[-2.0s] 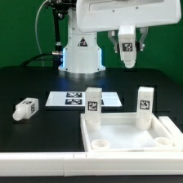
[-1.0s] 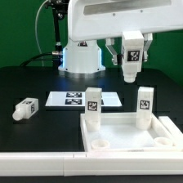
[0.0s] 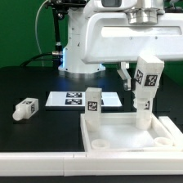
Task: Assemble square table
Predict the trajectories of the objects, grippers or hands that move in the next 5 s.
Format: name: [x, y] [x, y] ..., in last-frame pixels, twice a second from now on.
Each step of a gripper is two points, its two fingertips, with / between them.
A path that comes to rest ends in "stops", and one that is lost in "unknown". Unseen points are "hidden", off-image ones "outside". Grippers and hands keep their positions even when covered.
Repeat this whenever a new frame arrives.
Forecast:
white table leg: [148, 80] [164, 91] [164, 101] [165, 110] [168, 115] [169, 120] [169, 123] stops
gripper: [134, 89]/[149, 88] [151, 100]/[166, 98] [149, 101]/[164, 99] [151, 120]/[167, 118] [156, 125]/[171, 123] [156, 127]/[171, 125] [156, 131]/[171, 130] [147, 133]/[179, 129] [150, 118]/outside [151, 118]/outside [155, 120]/outside

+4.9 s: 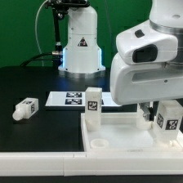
white table leg: [169, 123] [169, 123] [170, 119] [171, 122] [171, 122] [171, 122] [172, 122] [172, 121] [172, 121] [172, 121] [173, 120]
gripper: [153, 120]/outside [161, 118]/[179, 119] [165, 112]/[181, 117] [168, 114]/[179, 120] [166, 113]/outside [155, 115]/outside [161, 116]/outside [164, 116]/[181, 115] [161, 116]/[178, 119] [171, 114]/[181, 119] [178, 114]/[181, 120]

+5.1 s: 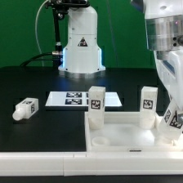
white table leg: [173, 120] [174, 122] [174, 122] [169, 124] [166, 122] [167, 123] [168, 123] [168, 123] [167, 123] [166, 124] [165, 124]
gripper: [178, 114]/[181, 120] [169, 111]/outside [161, 116]/outside [161, 119]/outside [162, 117]/[177, 121] [168, 119]/[176, 124] [158, 115]/outside [152, 118]/outside [152, 120]/[181, 118] [158, 118]/[175, 120] [158, 118]/[167, 122]

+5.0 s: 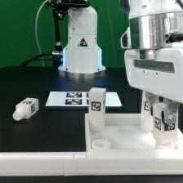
white table leg: [165, 124] [169, 125] [169, 125] [169, 125] [168, 125] [169, 125] [169, 126] stops
gripper: [158, 118]/[167, 122] [150, 116]/outside [148, 118]/outside [159, 118]/outside [159, 118]/[176, 120] [167, 116]/[175, 121] [152, 117]/outside [150, 121]/outside [160, 123]/[181, 124] [160, 123]/[174, 127] [161, 122]/[172, 127]

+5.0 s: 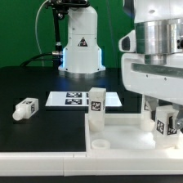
gripper: [161, 122]/[172, 127] [146, 120]/outside [153, 123]/outside [157, 123]/outside [160, 121]/[177, 123] [161, 120]/[175, 124] [166, 115]/[169, 122] [164, 116]/[174, 127] [156, 119]/outside [149, 121]/outside [159, 123]/[177, 126]

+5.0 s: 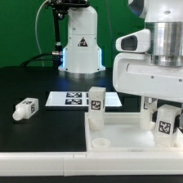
gripper: [159, 123]/[177, 126] [158, 122]/[168, 127] [162, 122]/[165, 128] [164, 123]/[165, 128] [158, 105]/[175, 115] [148, 97]/[165, 106] [148, 97]/[164, 106] [107, 87]/[128, 92] [97, 88]/[126, 91] [52, 91]/[76, 96] [50, 94]/[72, 99]

